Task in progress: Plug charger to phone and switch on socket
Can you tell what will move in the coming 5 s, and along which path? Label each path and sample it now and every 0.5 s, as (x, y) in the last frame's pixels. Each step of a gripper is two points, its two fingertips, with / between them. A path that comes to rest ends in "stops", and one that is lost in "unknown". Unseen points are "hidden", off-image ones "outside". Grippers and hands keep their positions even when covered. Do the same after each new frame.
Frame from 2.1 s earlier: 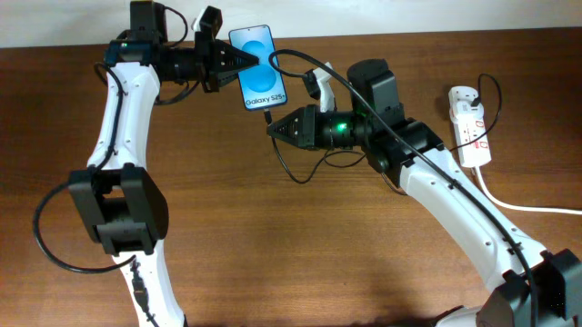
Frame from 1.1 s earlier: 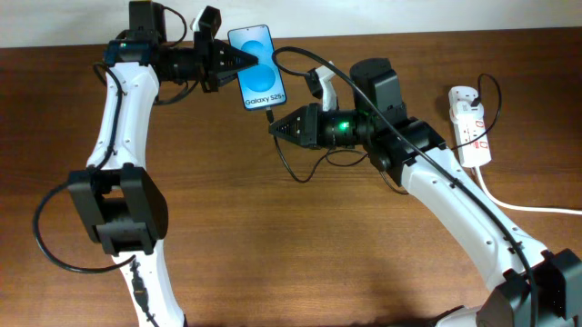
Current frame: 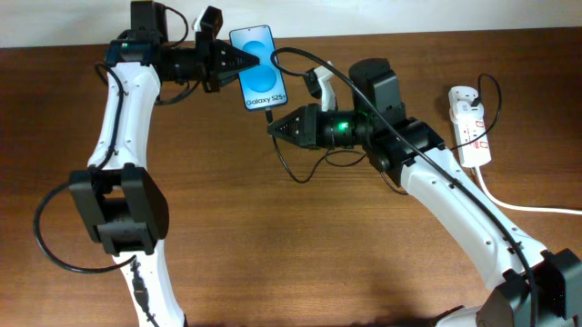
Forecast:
blue-screen Galaxy smartphone: (258, 67) (260, 68) (259, 67) (261, 68) (264, 68) (266, 70) (269, 73) (256, 114) (253, 138) (256, 146) (255, 151)
black charger cable: (367, 155) (368, 155) (367, 154) (369, 155) (370, 155) (373, 156) (376, 159) (368, 173) stops
robot's left gripper: (259, 62)/(258, 61) (260, 62)/(259, 62) (259, 62)/(259, 61) (262, 62)/(262, 62) (264, 63)/(264, 62) (268, 64)/(268, 64) (268, 66)/(268, 66) (257, 110)/(258, 110) (255, 135)/(256, 135) (257, 141)/(257, 141) (257, 148)/(259, 148)
robot's right gripper: (271, 128)/(271, 128) (272, 128)/(273, 128) (271, 126)/(271, 126) (274, 125)/(274, 125) (275, 127)/(276, 127) (278, 118)/(284, 120) (291, 121)/(301, 124) (318, 146)/(334, 150) (321, 151)/(339, 154) stops

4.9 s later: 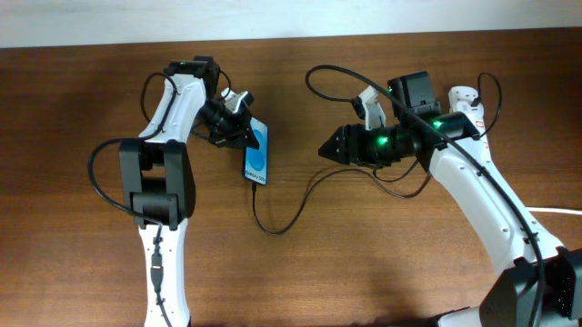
blue-screen Galaxy smartphone: (256, 151) (254, 153) (251, 154) (247, 155) stops
robot's left gripper: (258, 148)/(258, 148) (248, 151)/(260, 148) (239, 154)/(254, 150) (229, 156)/(247, 151) (221, 148)/(241, 144) (182, 100)/(213, 93) (159, 98)/(210, 88) stops
robot's right gripper: (321, 152)/(340, 155) (321, 154)/(340, 157) (321, 154)/(341, 157) (321, 154)/(341, 157) (322, 157)/(343, 159) (346, 143)/(381, 142) (383, 148)/(434, 144) (396, 156)/(450, 152) (406, 108)/(464, 104) (418, 156)/(472, 152) (414, 187)/(463, 183)

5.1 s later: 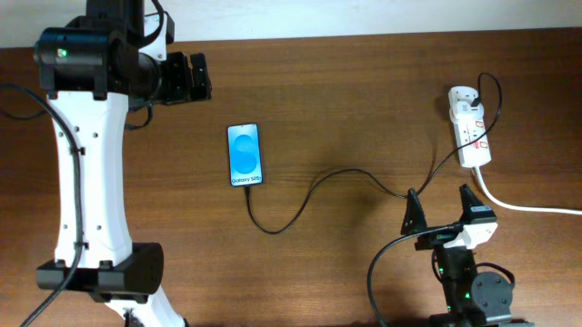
robot's left gripper: (158, 98)/(209, 88) (158, 98)/(209, 88) (158, 98)/(209, 88) (158, 98)/(209, 88) (152, 94)/(204, 87) (139, 150)/(192, 152) (156, 180)/(208, 191) (160, 200)/(209, 208) stops
robot's right gripper: (412, 189)/(461, 186) (403, 198)/(449, 194) stops

